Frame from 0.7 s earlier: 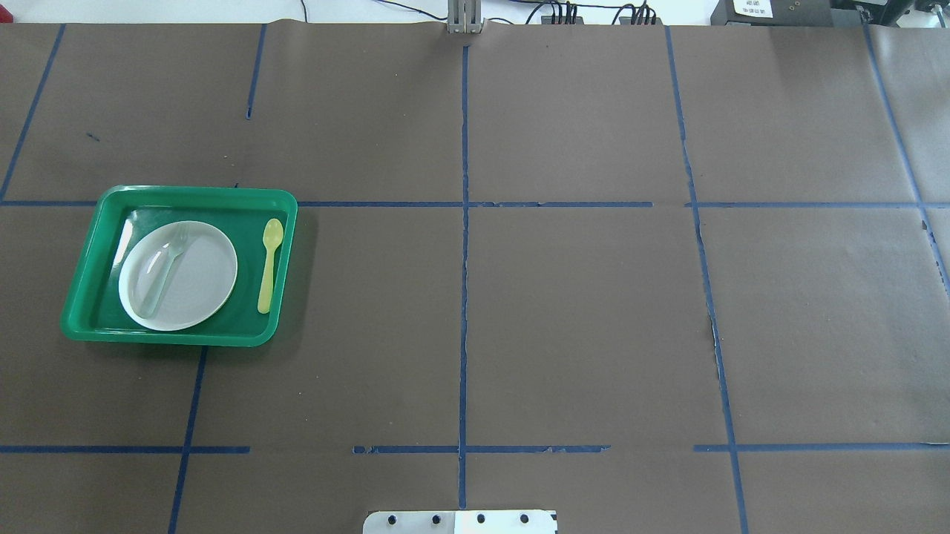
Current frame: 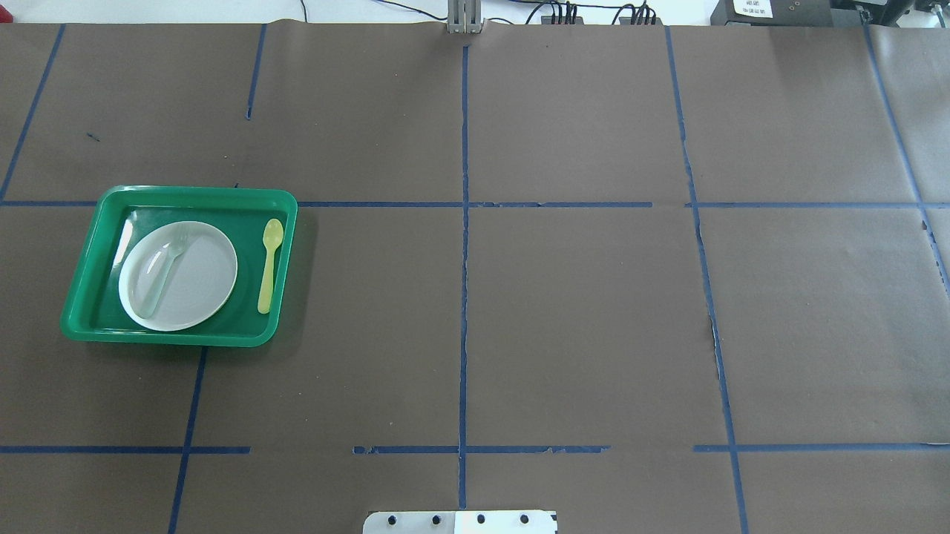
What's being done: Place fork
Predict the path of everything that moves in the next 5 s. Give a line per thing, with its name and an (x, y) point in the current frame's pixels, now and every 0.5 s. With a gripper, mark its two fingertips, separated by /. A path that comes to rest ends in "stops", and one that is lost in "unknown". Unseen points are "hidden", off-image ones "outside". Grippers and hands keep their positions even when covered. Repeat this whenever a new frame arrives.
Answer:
pale green plastic fork: (163, 276) (163, 276) (163, 276) (163, 276) (163, 276) (163, 276) (158, 277) (140, 277) (108, 274) stops
robot's left gripper: outside outside/(1, 150) (60, 195)/(118, 201) (120, 248)/(174, 252) (139, 268)/(189, 272) (152, 274)/(187, 277) (167, 275)/(176, 276) (137, 278)/(146, 279) (103, 277)/(112, 277) (94, 276)/(104, 276) (90, 263)/(119, 263)

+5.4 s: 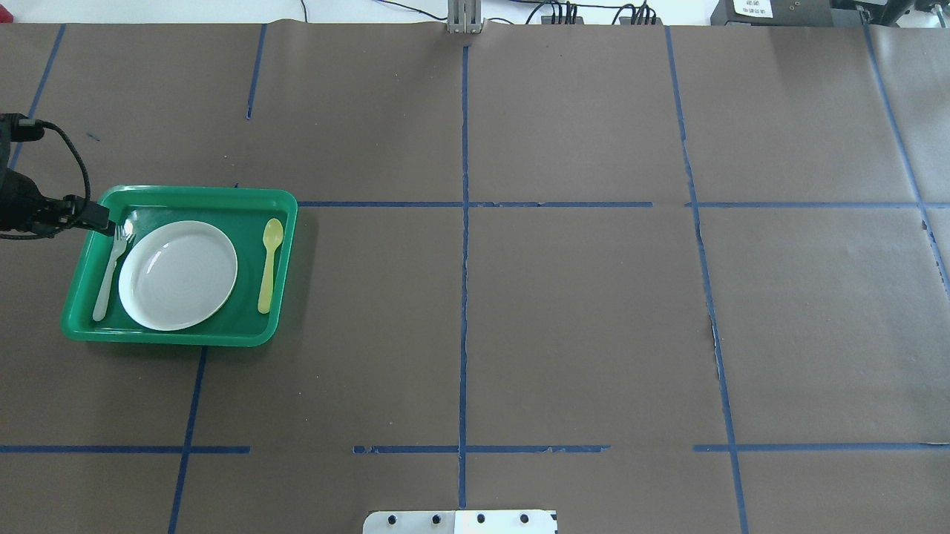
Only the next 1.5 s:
robot's left gripper: (56, 233)/(112, 231) outside/(5, 196) outside outside

